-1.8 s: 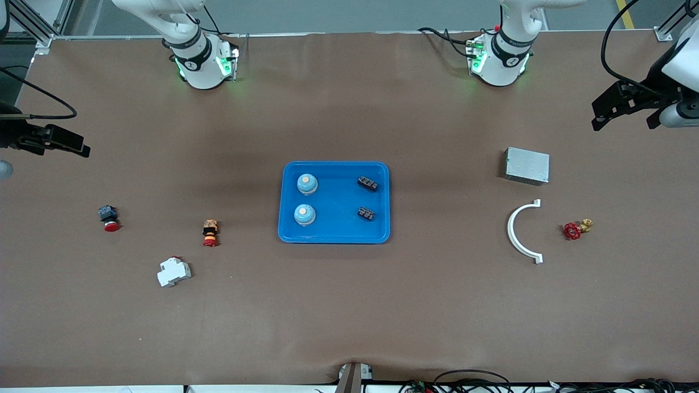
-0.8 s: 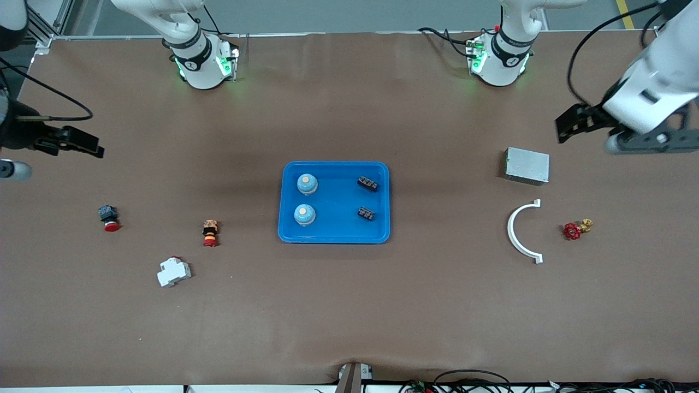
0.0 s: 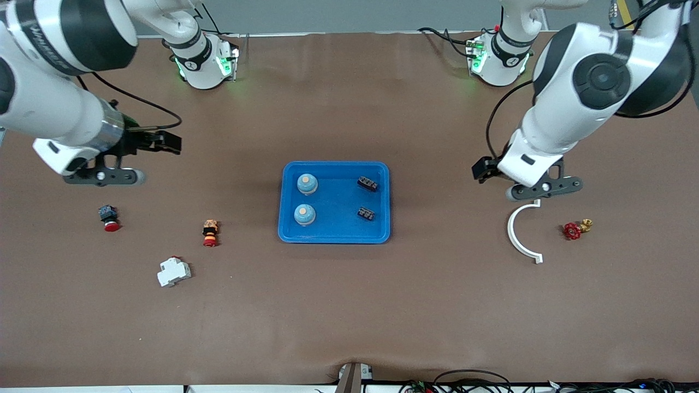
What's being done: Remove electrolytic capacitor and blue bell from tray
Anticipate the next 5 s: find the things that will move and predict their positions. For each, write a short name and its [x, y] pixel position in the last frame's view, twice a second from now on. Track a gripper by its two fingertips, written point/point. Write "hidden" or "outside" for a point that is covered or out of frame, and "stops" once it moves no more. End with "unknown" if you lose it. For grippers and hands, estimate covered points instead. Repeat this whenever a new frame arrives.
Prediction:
robot's left gripper: [481, 180]/[519, 175] [428, 196]/[457, 184] [383, 195]/[400, 180] [366, 193]/[377, 178] [365, 191]/[376, 177] [367, 191]/[372, 183] [383, 199]/[389, 191] [435, 210]/[441, 201] [469, 218]/[475, 209] [485, 232]/[491, 225] [495, 234]/[502, 227]
robot's right gripper: [138, 150]/[178, 150] [196, 157]/[233, 159] [244, 171]/[277, 175] [267, 169]/[297, 174] [260, 178]/[288, 179] [259, 182]/[287, 181] [286, 172]/[314, 173] [288, 175]/[316, 175] [292, 176]/[319, 176] [293, 178]/[320, 179] [295, 182]/[320, 183]

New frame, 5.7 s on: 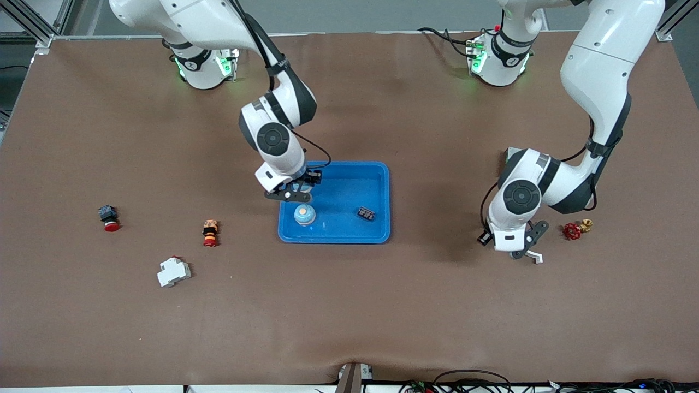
blue bell: [305, 186] [251, 182] [198, 178] [166, 180] [164, 193] [166, 201] [171, 204] stops
robot's left gripper: [485, 239]/[499, 224] [446, 232]/[464, 208] [403, 220]/[414, 194] [367, 218]/[377, 193] [368, 227]/[376, 206] [365, 224]/[373, 206] [362, 218]/[365, 209] [366, 220]/[370, 211] [401, 224]/[406, 214] [460, 231]/[466, 221] [529, 232]/[537, 225]
robot's right gripper: [292, 181]/[311, 182] [237, 181]/[259, 178] [183, 180]/[204, 173] [154, 180]/[174, 173] [150, 195]/[169, 186] [159, 208]/[177, 199] [164, 211]/[182, 202] [160, 211]/[184, 199] [165, 199]/[193, 190] [207, 189]/[235, 190] [256, 191]/[284, 196]

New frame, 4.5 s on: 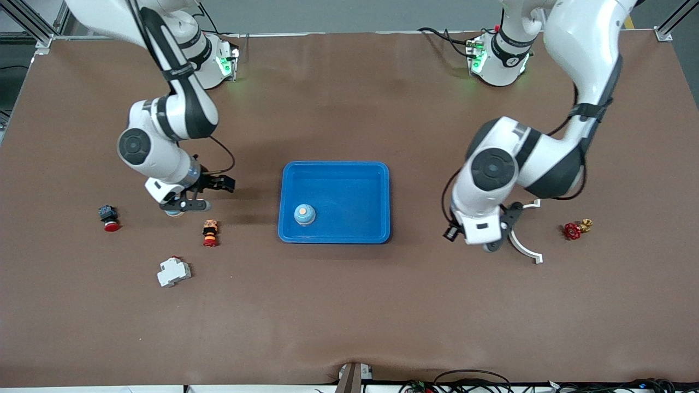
blue bell: [305, 215] [305, 215] [305, 215] [305, 215] [305, 215] [305, 215] [305, 215] [299, 215] [258, 212] [185, 218] [132, 234]
robot's left gripper: [456, 231]/[463, 221] [527, 232]/[535, 224] [538, 241]/[546, 234] [541, 240]/[549, 234] [540, 245]/[563, 230] [562, 262]/[596, 251] [563, 252]/[599, 241] [580, 210]/[626, 207] [598, 164]/[649, 160] [614, 122]/[665, 117] [610, 115]/[660, 111]
robot's right gripper: [204, 189]/[232, 189] [254, 191]/[282, 195] [274, 205]/[302, 211] [286, 207]/[313, 214] [290, 207]/[317, 214] [291, 209]/[317, 216] [294, 211]/[315, 217] [290, 212]/[309, 217] [250, 206]/[273, 208] [171, 221]/[194, 214] [101, 238]/[123, 226]

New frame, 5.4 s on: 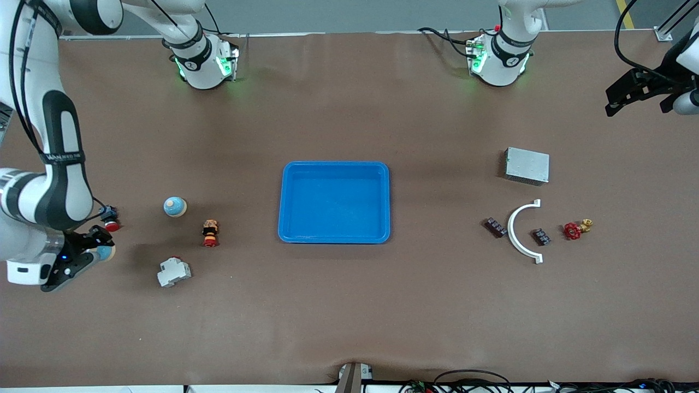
blue bell: [103, 250] [112, 255] [121, 260] [130, 264] stops
robot's left gripper: [609, 113]/[659, 110] [611, 109]/[661, 105] [609, 109]/[660, 105] [603, 108]/[654, 105] [599, 107]/[650, 104] [593, 105]/[644, 104] [595, 103]/[645, 101] [596, 102]/[646, 100] [598, 101]/[649, 99] [601, 99]/[652, 97] [600, 96]/[651, 94]
robot's right gripper: [92, 258]/[111, 244] [109, 267]/[127, 252] [116, 269]/[133, 255] [119, 272]/[136, 258] [114, 273]/[138, 253] [116, 243]/[143, 228] [118, 214]/[151, 210] [83, 216]/[122, 213] [65, 210]/[106, 207] [55, 169]/[97, 168] [58, 159]/[99, 160]

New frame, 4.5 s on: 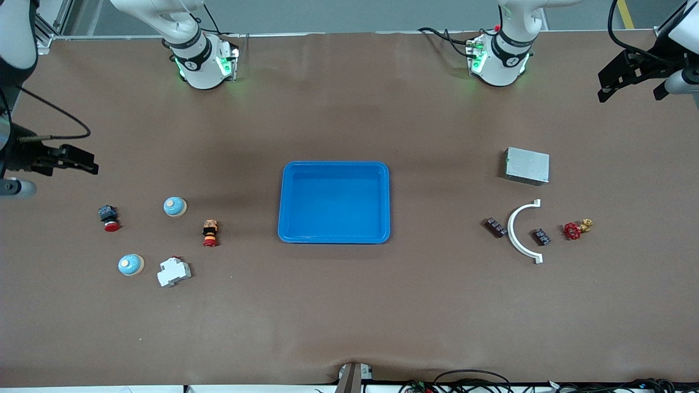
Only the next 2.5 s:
robot's right gripper: [55, 171]/[97, 170] [58, 159]/[99, 160] [39, 157]/[83, 159] [36, 151]/[81, 152] [36, 150]/[81, 151] [29, 150]/[74, 151]

